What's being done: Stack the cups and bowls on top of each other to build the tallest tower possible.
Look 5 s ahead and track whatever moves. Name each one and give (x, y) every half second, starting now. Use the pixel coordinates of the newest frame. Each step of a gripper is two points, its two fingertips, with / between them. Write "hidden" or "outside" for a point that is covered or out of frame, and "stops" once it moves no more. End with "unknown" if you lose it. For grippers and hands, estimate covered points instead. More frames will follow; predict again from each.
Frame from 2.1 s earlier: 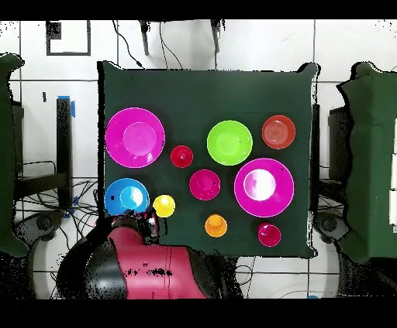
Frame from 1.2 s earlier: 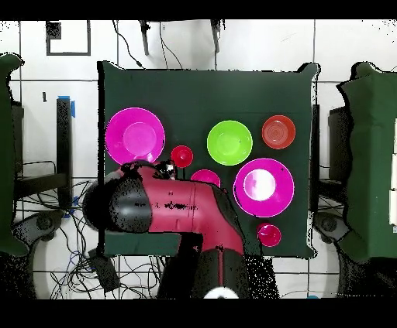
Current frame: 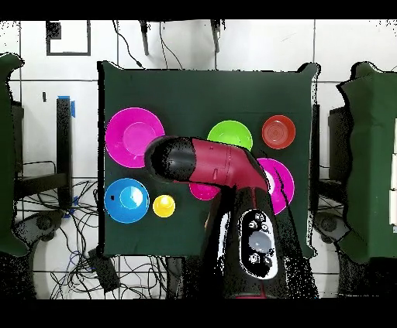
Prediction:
gripper: (178, 147)/(192, 147) (183, 149)/(196, 150) (183, 144)/(196, 144) (185, 133)/(198, 133) (189, 115)/(203, 115) (205, 98)/(219, 100) (225, 98)/(239, 100) (226, 107)/(238, 108) (215, 112)/(227, 114) (210, 114)/(222, 115) (218, 118)/(229, 119)

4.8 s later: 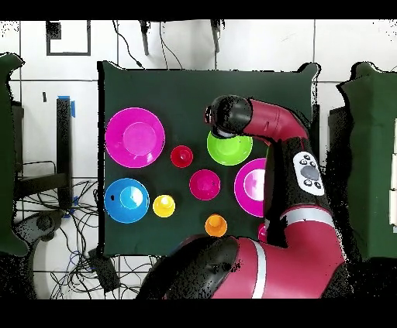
gripper: (214, 116)/(226, 117) (227, 124)/(239, 126) (231, 131)/(242, 134) (227, 139)/(238, 144) (223, 145)/(234, 150) (220, 145)/(231, 149) (217, 148)/(228, 153) (218, 151)/(229, 156) (222, 154)/(232, 159) (220, 154)/(230, 159) (220, 151)/(230, 156)

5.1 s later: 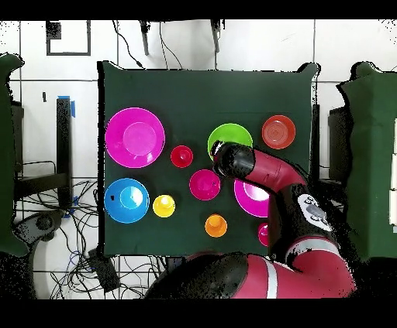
gripper: (220, 149)/(231, 154) (220, 142)/(230, 147) (219, 133)/(230, 138) (218, 130)/(229, 135) (217, 134)/(228, 139) (221, 139)/(231, 144) (224, 142)/(235, 147) (224, 142)/(235, 147) (223, 140)/(234, 145) (219, 140)/(230, 145) (213, 138)/(224, 143)

